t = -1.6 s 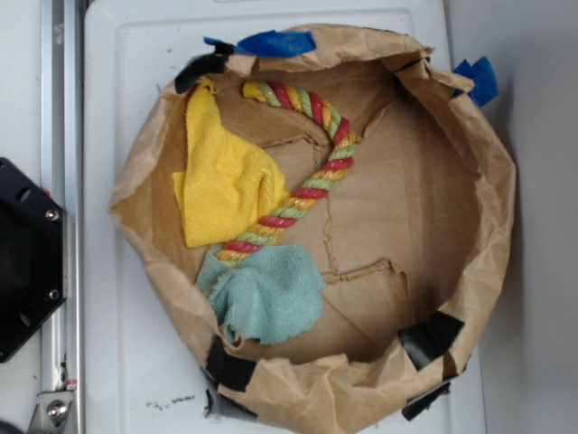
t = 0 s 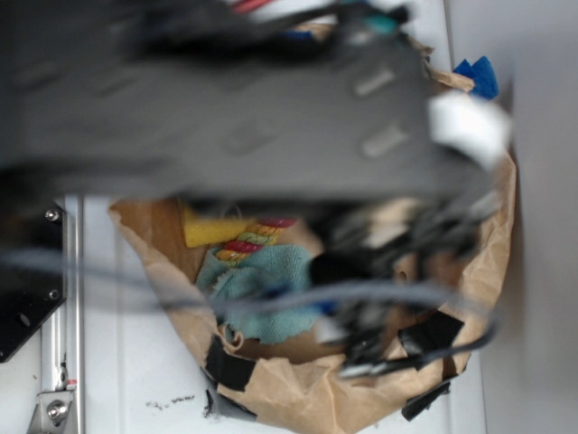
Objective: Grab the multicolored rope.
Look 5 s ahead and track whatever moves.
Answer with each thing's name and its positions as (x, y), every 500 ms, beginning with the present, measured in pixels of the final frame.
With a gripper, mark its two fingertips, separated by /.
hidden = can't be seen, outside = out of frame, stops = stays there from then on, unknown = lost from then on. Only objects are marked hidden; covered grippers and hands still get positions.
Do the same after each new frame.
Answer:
multicolored twisted rope: (304, 175) (304, 175) (306, 179) (308, 184) (307, 188) stops
black robot gripper: (303, 154)/(330, 298) (340, 146)/(356, 287) (329, 157)/(348, 282) (306, 173)/(332, 279) (307, 190)/(325, 253) (308, 201)/(317, 223) (294, 179)/(301, 199) (287, 154)/(293, 173) (308, 139)/(330, 191) (327, 135)/(364, 219) (334, 152)/(367, 240)

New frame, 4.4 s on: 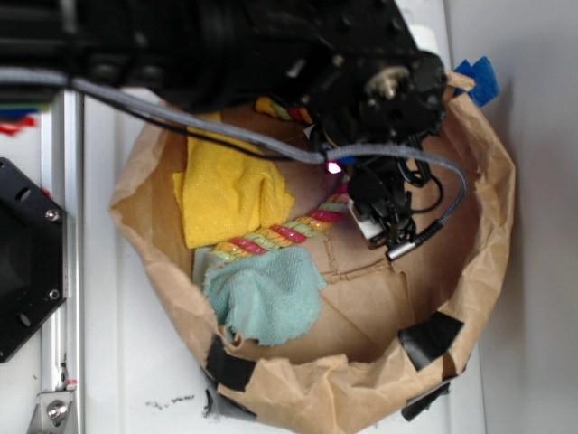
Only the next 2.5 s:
multicolored twisted rope: (309, 188) (309, 188) (309, 188) (310, 183) (310, 181) (295, 183)
black robot gripper: (325, 131)/(363, 215) (333, 148)/(366, 236) (334, 158)/(362, 241) (345, 184)/(354, 206) (344, 181)/(353, 203) (323, 186)/(331, 210)

